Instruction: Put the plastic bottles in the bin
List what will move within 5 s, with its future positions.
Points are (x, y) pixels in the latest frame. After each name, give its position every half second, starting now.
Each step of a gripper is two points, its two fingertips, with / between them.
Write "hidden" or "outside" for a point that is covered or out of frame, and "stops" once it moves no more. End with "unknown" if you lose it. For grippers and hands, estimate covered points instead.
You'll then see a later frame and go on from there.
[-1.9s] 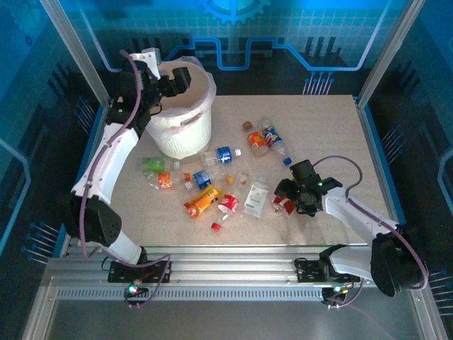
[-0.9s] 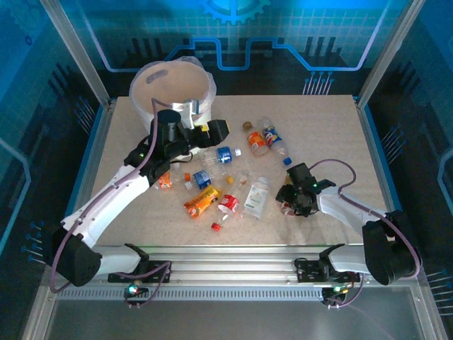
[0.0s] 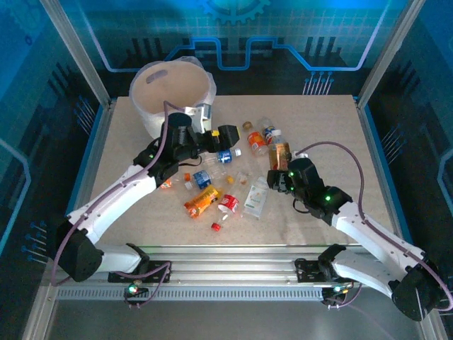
tea bottle with red and gold label: (280, 159) (264, 152) (254, 152) (249, 152) (227, 131) (200, 105) (177, 71) (168, 67) (167, 81) (165, 95) (161, 101)
robot's left gripper: (217, 130)/(237, 128) (232, 133)/(251, 133) (242, 128)/(254, 128) (243, 125)/(248, 125) (235, 123)/(241, 124) (188, 83)/(197, 84) (148, 37)/(159, 36) (149, 45)/(158, 44) (153, 56)/(162, 55) (158, 70)/(166, 70) (154, 76)/(173, 77)
robot's right gripper: (275, 170)/(292, 172) (258, 163)/(274, 161) (250, 165)/(265, 161) (246, 168)/(260, 164) (241, 170)/(264, 162) (248, 165)/(271, 157) (253, 162)/(278, 157) (257, 161)/(282, 157) stops

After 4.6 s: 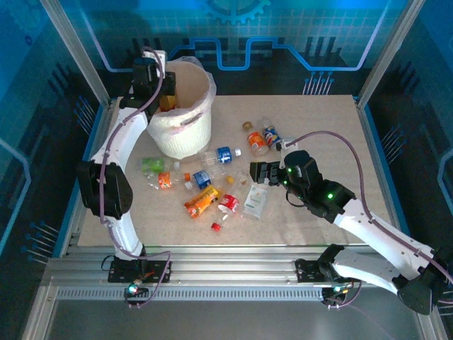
tea bottle with red and gold label: (164, 98) (160, 102) (156, 107) stops
robot's left gripper: (159, 73)/(167, 74) (153, 77)/(175, 78) (143, 64)/(172, 64) (138, 74)/(167, 71) (127, 142)/(152, 130) (123, 176)/(140, 156) (129, 183)/(135, 159) (134, 177)/(137, 153) (137, 175)/(140, 152) (140, 176)/(143, 156) (142, 173)/(144, 158)
robot's right gripper: (257, 159)/(283, 157) (259, 160)/(285, 159) (261, 159)/(287, 161) (268, 162)/(294, 166) (271, 165)/(296, 170) (271, 167)/(297, 172) stops

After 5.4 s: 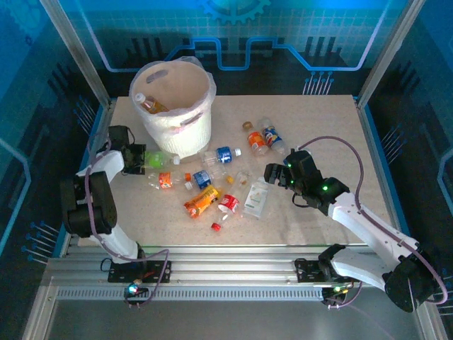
clear bottle with green label: (156, 159) (144, 164) (112, 159) (113, 106) (143, 77) (175, 63) (178, 76) (182, 90) (184, 101) stops
robot's left gripper: (141, 167)/(142, 152) (123, 171)/(125, 155) (81, 164)/(86, 146) (60, 106)/(66, 88) (114, 40)/(128, 27) (157, 44)/(174, 39) (168, 66)/(184, 65) (171, 79)/(188, 79) (168, 77)/(192, 78) (160, 72)/(188, 70) (135, 105)/(164, 96)

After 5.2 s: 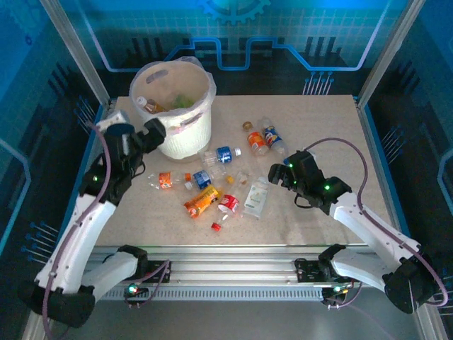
clear bottle with orange label and orange cap: (168, 180) (168, 180) (168, 180) (168, 180) (167, 185) (157, 178) (140, 153) (123, 128) (119, 95) (140, 68) (171, 69)
robot's left gripper: (127, 137)/(152, 122) (133, 187)/(147, 164) (151, 191)/(161, 169) (159, 193)/(167, 170) (160, 194)/(165, 176) (157, 188)/(160, 175) (135, 172)/(141, 160) (108, 141)/(117, 130) (107, 95)/(118, 85) (126, 60)/(139, 53) (162, 59)/(176, 58)

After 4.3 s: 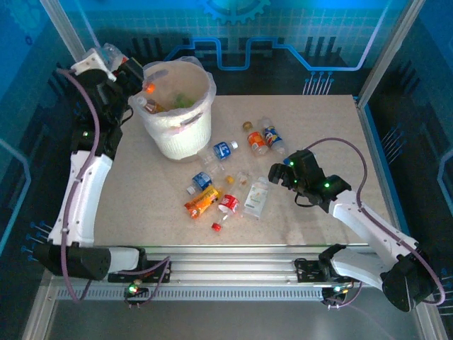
clear bottle with orange label and orange cap: (127, 68) (159, 68) (181, 75) (183, 94) hidden hidden hidden hidden hidden hidden hidden
Pepsi bottle with blue cap: (274, 140) (274, 140) (274, 140) (274, 140) (274, 140) (274, 140) (274, 139) (275, 138) (277, 136) (274, 134) (263, 134)
robot's left gripper: (116, 70)/(128, 62) (144, 53)/(157, 49) (171, 71)/(184, 71) (171, 85)/(192, 86) (166, 81)/(192, 82) (144, 95)/(172, 90) (141, 131)/(164, 120) (143, 136)/(166, 123) (145, 136)/(166, 123) (147, 136)/(168, 123) (154, 136)/(174, 124)
robot's right gripper: (278, 169)/(301, 179) (278, 170)/(302, 180) (279, 171)/(303, 182) (283, 167)/(307, 178) (283, 157)/(306, 165) (277, 140)/(296, 142) (276, 140)/(294, 141) (275, 142)/(291, 142) (275, 146)/(292, 146) (280, 147)/(293, 147) (288, 141)/(302, 143)

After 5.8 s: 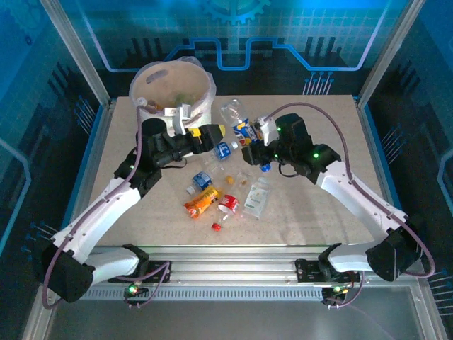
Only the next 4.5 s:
Pepsi bottle with blue cap: (245, 133) (233, 140) (228, 141) (211, 117) (195, 96) (186, 89) (176, 82) (173, 88) (175, 103) (172, 106)
robot's left gripper: (205, 126)/(222, 124) (210, 120)/(226, 119) (215, 116)/(224, 116) (201, 99)/(213, 101) (150, 42)/(167, 42) (138, 39)/(155, 36) (151, 56)/(165, 51) (157, 69)/(173, 63) (156, 76)/(176, 69) (141, 76)/(166, 68)
robot's right gripper: (245, 147)/(258, 142) (232, 153)/(243, 146) (227, 157)/(239, 148) (234, 152)/(256, 137) (265, 146)/(292, 135) (276, 141)/(305, 139) (273, 146)/(302, 147) (272, 151)/(299, 152) (270, 152)/(297, 154) (268, 159)/(294, 161)

